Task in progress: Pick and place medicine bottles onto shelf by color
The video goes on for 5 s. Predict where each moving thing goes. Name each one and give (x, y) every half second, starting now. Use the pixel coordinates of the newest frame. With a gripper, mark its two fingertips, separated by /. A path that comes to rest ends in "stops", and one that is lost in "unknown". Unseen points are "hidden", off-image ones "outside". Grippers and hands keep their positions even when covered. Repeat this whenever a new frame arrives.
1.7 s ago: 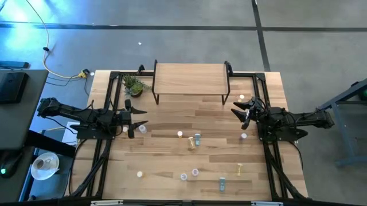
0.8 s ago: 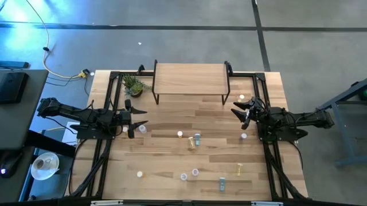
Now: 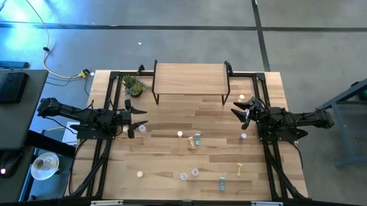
robot's left gripper: (147, 113)/(148, 121) (147, 110)/(148, 118) (145, 106)/(147, 114) (141, 98)/(144, 106) (140, 93)/(143, 100) stops
robot's right gripper: (231, 109)/(233, 103) (232, 107)/(234, 101) (231, 109)/(233, 103) (248, 88)/(253, 82) (253, 77)/(259, 73) (256, 73)/(264, 71) (252, 82)/(259, 81) (251, 91)/(258, 90) (242, 95)/(249, 94) (241, 94)/(247, 95) (239, 96)/(246, 96)

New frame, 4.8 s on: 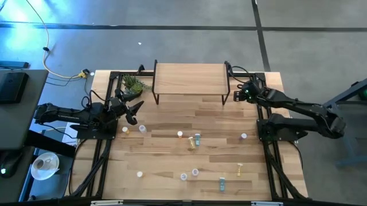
robot's right gripper: (240, 94)/(246, 94) (238, 96)/(245, 96) (238, 97)/(245, 97) (240, 96)/(243, 96) (240, 97)/(243, 96) (239, 97)/(243, 97) (239, 97)/(243, 97) (241, 92)/(245, 92) (244, 76)/(248, 76) (238, 61)/(241, 61) (227, 54)/(231, 53)

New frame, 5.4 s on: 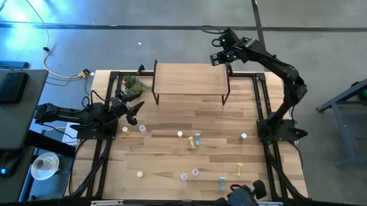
robot's left gripper: (141, 95)/(145, 102) (141, 95)/(145, 102) (141, 95)/(145, 102) (141, 95)/(145, 102) (141, 95)/(145, 102) (141, 95)/(145, 102) (142, 95)/(145, 102) (140, 93)/(143, 100) (142, 99)/(145, 106) (141, 111)/(142, 118) (139, 118)/(140, 125)
robot's right gripper: (219, 59)/(223, 58) (214, 65)/(217, 64) (215, 66)/(219, 65) (215, 66)/(219, 65) (214, 66)/(220, 64) (214, 62)/(219, 59) (214, 65)/(219, 61) (218, 75)/(222, 70) (221, 83)/(225, 78) (219, 91)/(222, 85) (224, 102)/(227, 96)

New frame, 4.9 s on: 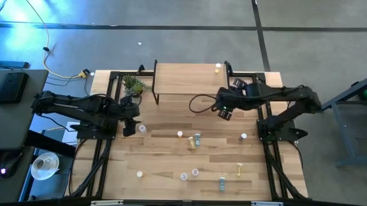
robot's left gripper: (140, 115)/(141, 122) (140, 123)/(140, 131) (140, 123)/(142, 130) (140, 124)/(142, 130) (142, 125)/(143, 130) (144, 128)/(145, 133) (160, 108)/(161, 114) (159, 69)/(162, 74) (158, 58)/(161, 61) (160, 65)/(163, 68) (162, 68)/(166, 71)
robot's right gripper: (223, 101)/(226, 94) (223, 108)/(226, 102) (221, 109)/(225, 104) stops

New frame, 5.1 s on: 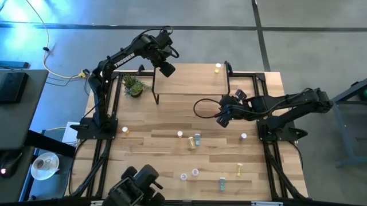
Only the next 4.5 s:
robot's left gripper: (162, 68)/(166, 71) (162, 67)/(166, 71) (163, 64)/(167, 68) (159, 63)/(163, 68) (164, 70)/(167, 77) (162, 89)/(164, 96) (157, 113)/(157, 121) (150, 121)/(151, 128) (148, 124)/(149, 132) (148, 124)/(149, 132)
robot's right gripper: (219, 108)/(223, 103) (219, 108)/(223, 103) (219, 108)/(223, 103) (219, 108)/(223, 103) (219, 108)/(223, 103) (215, 109)/(219, 103) (208, 119)/(210, 111) (196, 128)/(196, 120) (186, 137)/(185, 130) (180, 139)/(179, 131)

